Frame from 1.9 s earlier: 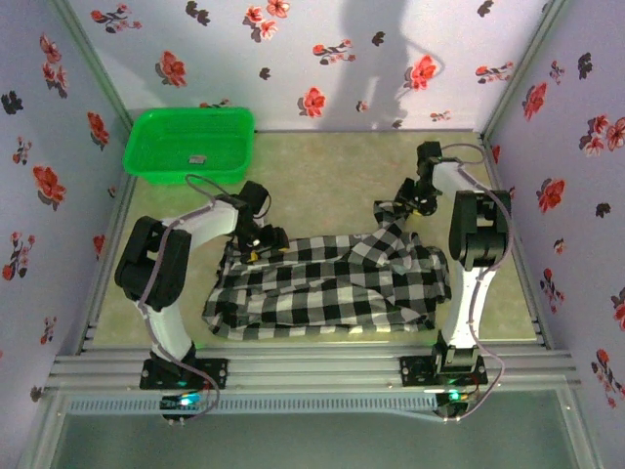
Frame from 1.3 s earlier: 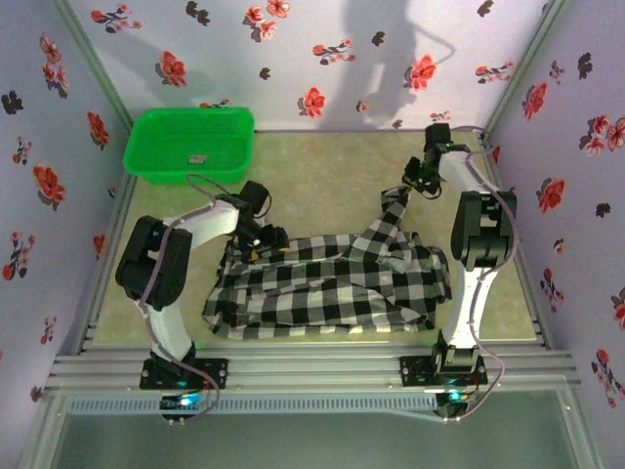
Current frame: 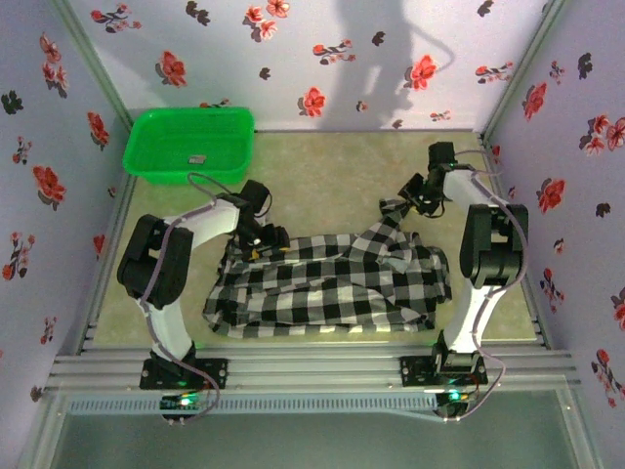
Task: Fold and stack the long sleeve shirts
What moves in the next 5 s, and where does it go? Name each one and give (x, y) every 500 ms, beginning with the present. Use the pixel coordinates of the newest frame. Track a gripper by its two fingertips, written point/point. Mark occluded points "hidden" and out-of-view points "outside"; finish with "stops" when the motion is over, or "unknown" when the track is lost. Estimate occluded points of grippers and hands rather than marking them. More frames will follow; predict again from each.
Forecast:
robot's left gripper: (262, 256)/(285, 249) (264, 255)/(285, 248) (265, 255)/(286, 248) (266, 254)/(288, 247) (264, 238)/(284, 227) (257, 208)/(276, 191) (288, 201)/(307, 192) (300, 204)/(319, 203) (303, 207)/(317, 210) (307, 212)/(308, 212) (319, 208)/(320, 209)
robot's right gripper: (403, 198)/(411, 206) (402, 196)/(403, 197) (379, 163)/(380, 164) (340, 181)/(340, 181) (315, 204)/(317, 208) (305, 216)/(320, 232) (368, 225)/(386, 240) (366, 230)/(385, 244) (371, 221)/(389, 234) (368, 212)/(383, 226) (364, 208)/(374, 217)

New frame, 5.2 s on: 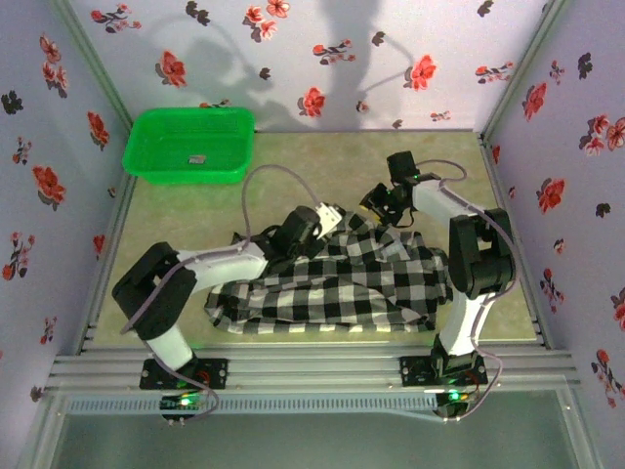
robot's left gripper: (320, 224)/(320, 224) (317, 235)/(317, 236) (314, 244)/(314, 244) (280, 234)/(305, 257) (277, 270)/(303, 275) (279, 293)/(300, 288) (286, 284)/(302, 279) (296, 273)/(301, 272) (293, 256)/(293, 256) (272, 222)/(272, 222) (289, 216)/(289, 217)
robot's right gripper: (365, 208)/(373, 217) (352, 201)/(359, 207) (336, 219)/(342, 223) (328, 268)/(336, 271) (343, 226)/(362, 237) (356, 230)/(380, 243) (357, 232)/(381, 245) (358, 231)/(382, 244) (360, 228)/(385, 242) (367, 229)/(392, 245) (378, 227)/(402, 243)

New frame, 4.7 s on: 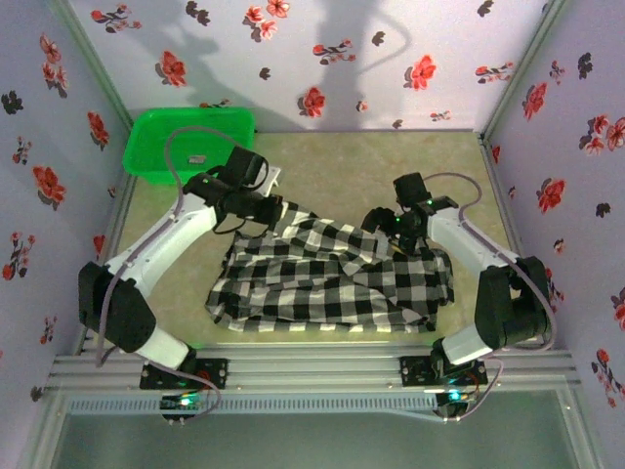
black and white checkered shirt: (330, 278) (330, 281) (331, 283) (332, 283) (339, 269) (348, 251) stops
robot's left gripper: (278, 213)/(278, 213) (299, 225)/(300, 226) (305, 298)/(307, 299) (289, 305)/(298, 328) (287, 257)/(315, 264) (310, 234)/(334, 256) (342, 289)/(349, 313) (335, 312)/(348, 326) (334, 319)/(353, 321) (327, 315)/(347, 316) (341, 310)/(344, 310)
robot's right gripper: (368, 230)/(393, 245) (391, 222)/(416, 240) (385, 210)/(398, 220) (381, 259)/(387, 264) (388, 220)/(393, 226) (386, 190)/(404, 209) (415, 205)/(438, 233) (410, 213)/(434, 241) (402, 212)/(425, 239) stops

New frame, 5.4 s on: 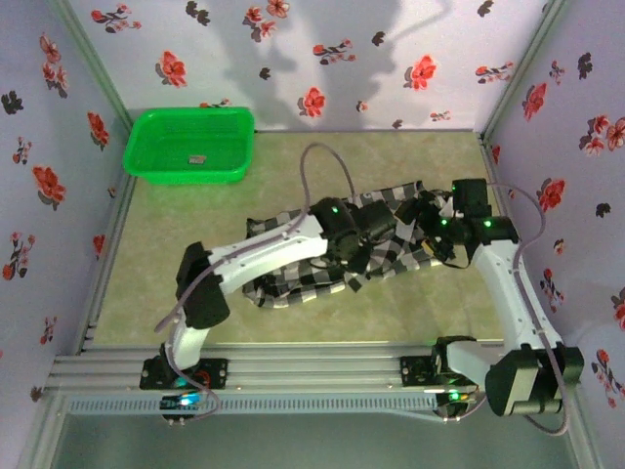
robot's left gripper: (347, 261)/(349, 262) (318, 203)/(320, 205) (327, 206)/(329, 207) (323, 225)/(325, 224) (332, 214)/(334, 213) (317, 192)/(319, 190) (303, 192)/(315, 176) (299, 158)/(323, 152) (313, 211)/(333, 224) (316, 202)/(336, 216) (310, 202)/(326, 211)
robot's right gripper: (399, 216)/(423, 242) (405, 207)/(428, 232) (403, 204)/(426, 229) (403, 214)/(425, 236) (410, 231)/(421, 242) (406, 232)/(415, 241) (395, 213)/(404, 223) (396, 208)/(409, 221) (395, 217)/(409, 231) (386, 219)/(400, 232) (373, 216)/(379, 223)

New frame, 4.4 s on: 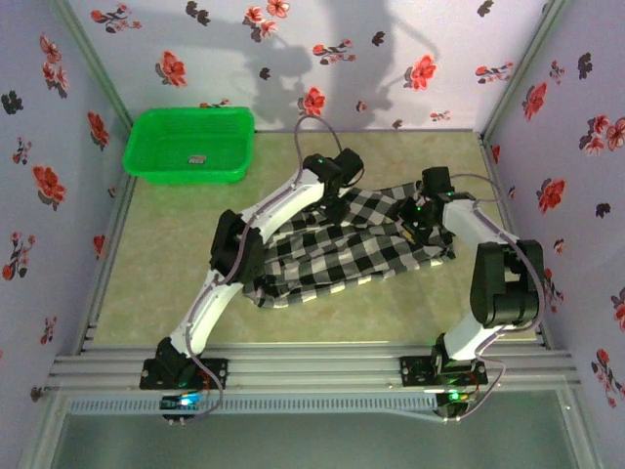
robot's left gripper: (314, 203)/(334, 217) (314, 203)/(332, 214) (289, 193)/(308, 199) (292, 178)/(316, 181) (297, 175)/(315, 179) (298, 182)/(312, 186) (305, 189)/(306, 189) (313, 183)/(314, 183) (309, 211)/(309, 211) (297, 221)/(297, 221) (288, 232)/(288, 232)
robot's right gripper: (389, 219)/(403, 232) (373, 215)/(381, 223) (374, 218)/(379, 222) (380, 226)/(387, 230) (378, 230)/(386, 235) (373, 227)/(383, 233) (379, 200)/(397, 213) (394, 199)/(413, 215) (389, 205)/(409, 220) (384, 207)/(403, 222) (382, 210)/(401, 225)

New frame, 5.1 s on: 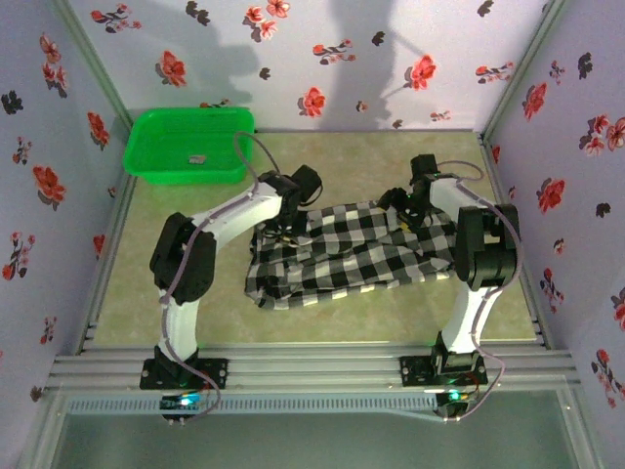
black and white checkered shirt: (351, 252) (351, 252) (351, 252) (349, 250) (341, 240) (333, 231) stops
robot's left gripper: (286, 233)/(287, 233) (261, 223)/(286, 225) (301, 214)/(315, 215) (292, 232)/(301, 233) (278, 251)/(289, 251) (280, 269)/(294, 266) (275, 231)/(293, 227) (277, 260)/(291, 259) (289, 279)/(305, 278) (262, 267)/(288, 265) (271, 274)/(296, 273)
robot's right gripper: (382, 210)/(400, 225) (380, 213)/(399, 227) (390, 209)/(403, 217) (393, 245)/(401, 251) (394, 239)/(403, 245) (353, 175)/(363, 184) (355, 181)/(372, 193) (349, 254)/(359, 261) (355, 241)/(371, 249) (361, 259)/(386, 276) (364, 280)/(386, 300)

